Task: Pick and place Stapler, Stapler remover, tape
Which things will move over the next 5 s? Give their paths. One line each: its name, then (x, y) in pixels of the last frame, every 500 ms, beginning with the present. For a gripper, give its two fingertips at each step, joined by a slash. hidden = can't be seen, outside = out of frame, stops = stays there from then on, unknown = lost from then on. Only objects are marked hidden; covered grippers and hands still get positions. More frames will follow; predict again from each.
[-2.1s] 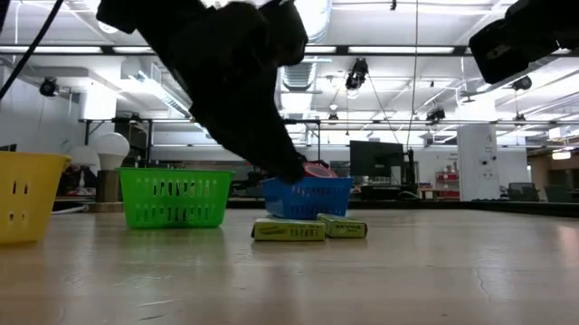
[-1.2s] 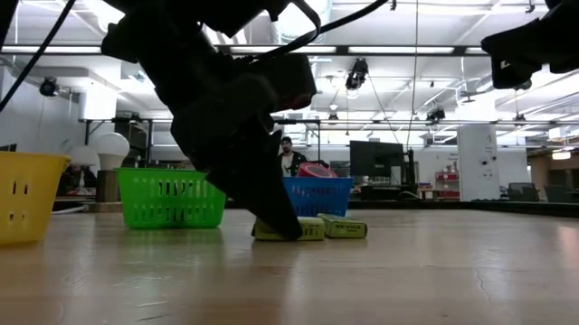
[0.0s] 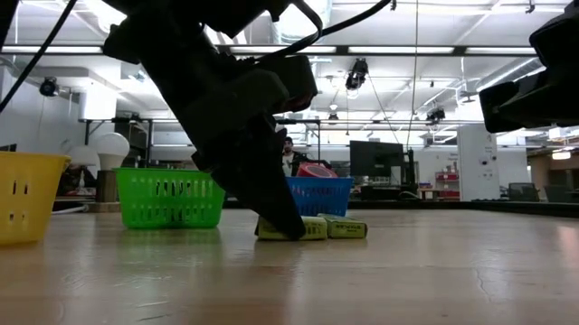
yellow-green staple box: (292, 228) (208, 114) (27, 86) hidden (7, 226) stops
robot's left gripper: (292, 231)/(296, 233) (224, 129)/(225, 112) (22, 86)/(17, 72) outside outside (228, 80)/(238, 58) (301, 128)/(319, 117) (337, 183)/(359, 186) (325, 204)/(345, 215) (329, 210)/(350, 218) (329, 229)/(349, 243)

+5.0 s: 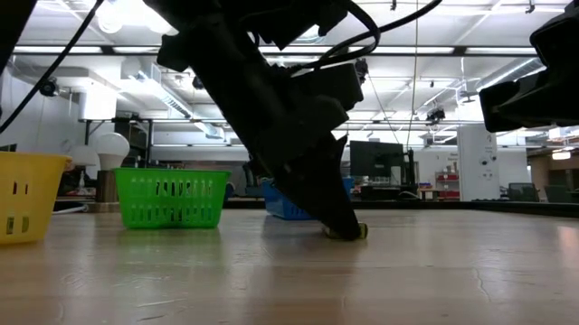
yellow-green staple box: (345, 227) (274, 187) (203, 146) (132, 105) hidden hidden hidden hidden hidden hidden hidden
robot's left gripper: (329, 229)/(349, 243) (334, 227)/(348, 235) (314, 165)/(327, 156) (142, 119)/(135, 93) outside outside (178, 148)/(179, 144) (278, 121)/(278, 121) (215, 113)/(215, 113) (167, 91)/(166, 90) (158, 82)/(157, 81)
robot's right gripper: (504, 113)/(504, 113) (504, 113)/(504, 113) (504, 113)/(504, 113) (504, 113)/(504, 113) (504, 113)/(504, 113) (504, 113)/(504, 113) (504, 113)/(504, 113) (504, 113)/(504, 113) (504, 113)/(504, 113) (485, 95)/(485, 95) (500, 62)/(500, 62)

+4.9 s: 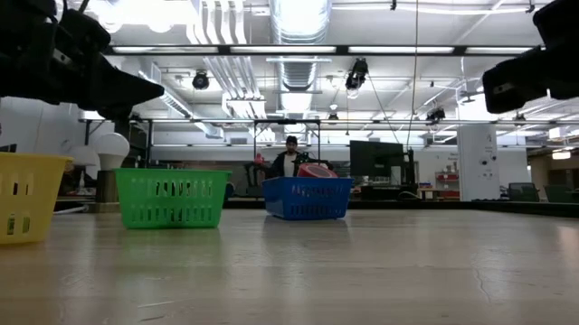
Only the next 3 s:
robot's right gripper: (499, 74)/(499, 74) (503, 54)/(503, 54) stops

